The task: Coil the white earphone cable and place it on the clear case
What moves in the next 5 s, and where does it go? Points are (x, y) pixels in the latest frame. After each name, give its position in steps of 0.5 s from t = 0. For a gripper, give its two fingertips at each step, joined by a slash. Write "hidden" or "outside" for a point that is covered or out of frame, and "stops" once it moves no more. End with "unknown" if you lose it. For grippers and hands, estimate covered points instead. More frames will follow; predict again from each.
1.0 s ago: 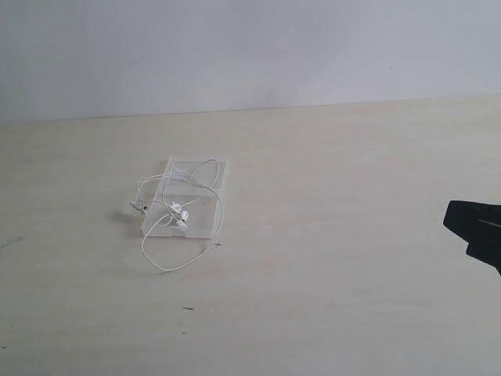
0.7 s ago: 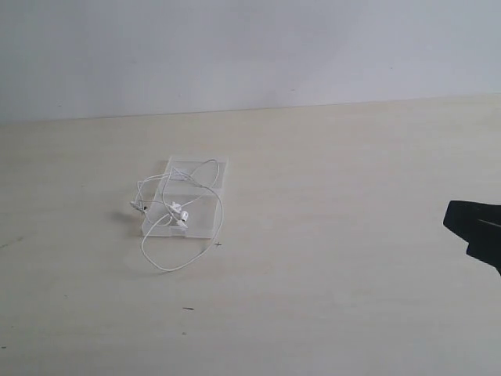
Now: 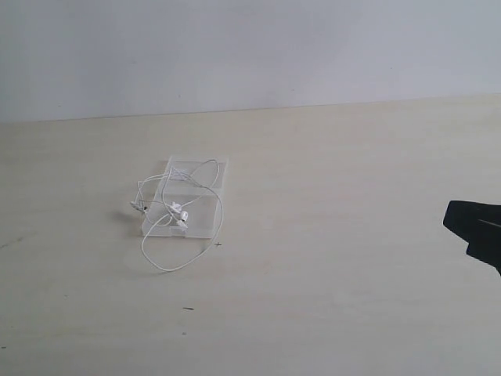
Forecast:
robot's right gripper: (450, 214)/(451, 214) (450, 214)/(451, 214) (450, 214)/(451, 214) (450, 214)/(450, 214) (450, 214)/(450, 214) (450, 214)/(450, 214) (450, 214)/(450, 214) (450, 214)/(450, 214) (452, 212)/(453, 212) outside outside

